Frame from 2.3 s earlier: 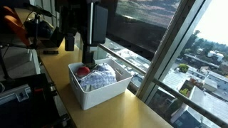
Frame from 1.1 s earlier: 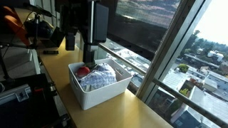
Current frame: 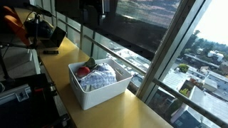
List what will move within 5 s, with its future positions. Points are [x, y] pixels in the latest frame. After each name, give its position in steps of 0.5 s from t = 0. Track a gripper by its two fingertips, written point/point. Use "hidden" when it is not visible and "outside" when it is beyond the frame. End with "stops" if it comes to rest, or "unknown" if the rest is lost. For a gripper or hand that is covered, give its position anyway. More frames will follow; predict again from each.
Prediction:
blue checked shirt: [99, 77] [99, 77] [99, 77] [98, 78] [97, 80] [97, 81] [98, 82] [91, 57] [85, 32] [78, 9] [69, 14]
long white cloth: [91, 85] [91, 85] [91, 85] [91, 86] [91, 86] hidden hidden hidden hidden [75, 29] [64, 30]
gripper: [100, 25]/[87, 22] [110, 35]/[99, 32] [111, 57]/[102, 53] [110, 75]/[102, 69] [105, 85]/[98, 78] [106, 89]/[102, 85] [101, 84]/[99, 82] [103, 58]/[101, 57] [100, 16]/[98, 16] outside outside

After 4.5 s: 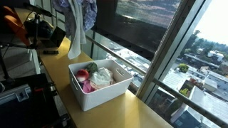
blue checked shirt: [79, 9] [70, 14] [65, 22] [68, 34] [72, 44] [77, 49] [82, 54] [84, 58] [83, 60] [81, 62] [81, 63]
long white cloth: [76, 28] [64, 30] [59, 36] [61, 49] [63, 58] [65, 62] [67, 66] [68, 68] stops
gripper: outside outside [75, 12]/[73, 11] [70, 27]/[69, 26] [72, 33]/[71, 32] [79, 33]/[77, 33] [86, 45]/[85, 44] [85, 50]/[84, 50] [90, 49]/[85, 47] [112, 54]/[103, 51] [111, 71]/[103, 67]

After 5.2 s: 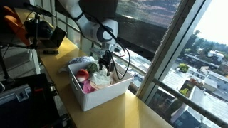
white towel: [100, 77] [98, 79] [98, 80] [99, 79] [105, 71] [103, 52] [83, 30] [65, 32] [65, 46] [69, 58] [64, 66]
pale pink cloth: [103, 82] [102, 83] [102, 83] [103, 83] [110, 72] [110, 50] [92, 25] [74, 28] [72, 42] [74, 58] [71, 61]
gripper: [108, 76]/[101, 71] [102, 84]/[96, 79] [101, 87]/[98, 83] [102, 84]/[102, 84] [110, 73]/[110, 73] [114, 42]/[114, 42] [90, 17]/[90, 17] [66, 18]/[66, 18] [73, 37]/[73, 37] [74, 50]/[73, 49] [92, 46]/[86, 43]

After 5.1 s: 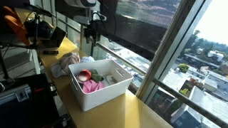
bright pink cloth: [93, 87] [93, 87] [93, 87] [92, 88] [93, 88] [95, 89] [101, 87] [98, 61] [92, 32] [90, 17] hidden
dark navy garment: [84, 87] [84, 87] [84, 87] [84, 88] [84, 89] [85, 90] [89, 89] [88, 73] [86, 54] [79, 38] [66, 25]
red plush radish with green leaves: [89, 76] [89, 76] [88, 76] [86, 79] [86, 80] [89, 82] [92, 79] hidden hidden hidden hidden
gripper: [95, 46]/[89, 44] [108, 69]/[99, 64] [101, 85]/[93, 79] [95, 94]/[88, 87] [92, 98]/[87, 91] [93, 97]/[91, 95] [99, 93]/[99, 93] [104, 70]/[104, 70] [95, 37]/[95, 37] [82, 7]/[82, 7] outside

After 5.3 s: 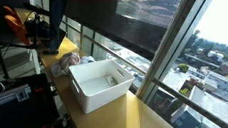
bright pink cloth: hidden hidden hidden [87, 37] [85, 46] [76, 59] [72, 65] stops
dark navy garment: [57, 16] [61, 29] [65, 43] [69, 54] [67, 58] [65, 62] [64, 64] stops
gripper: outside outside [82, 21]/[82, 21] [86, 38]/[86, 38] [84, 46]/[84, 46] [78, 54]/[74, 53] [91, 48]/[83, 46] [112, 54]/[104, 51] [117, 70]/[110, 66] [118, 79]/[111, 73] [113, 87]/[108, 81]

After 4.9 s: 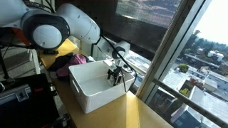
small white sock: [111, 80] [111, 80] [111, 81] [112, 81] [116, 77] [115, 66] [107, 57] [95, 49] [77, 43] [55, 37] [34, 32]
gripper: [114, 86]/[109, 80] [112, 87]/[107, 82] [111, 85]/[109, 83] [110, 85]/[110, 84] [115, 80]/[114, 79] [116, 66]/[115, 65] [110, 56]/[109, 55] [98, 48]/[97, 48] [75, 47]/[74, 47] [44, 47]/[42, 46] [34, 31]/[32, 30]

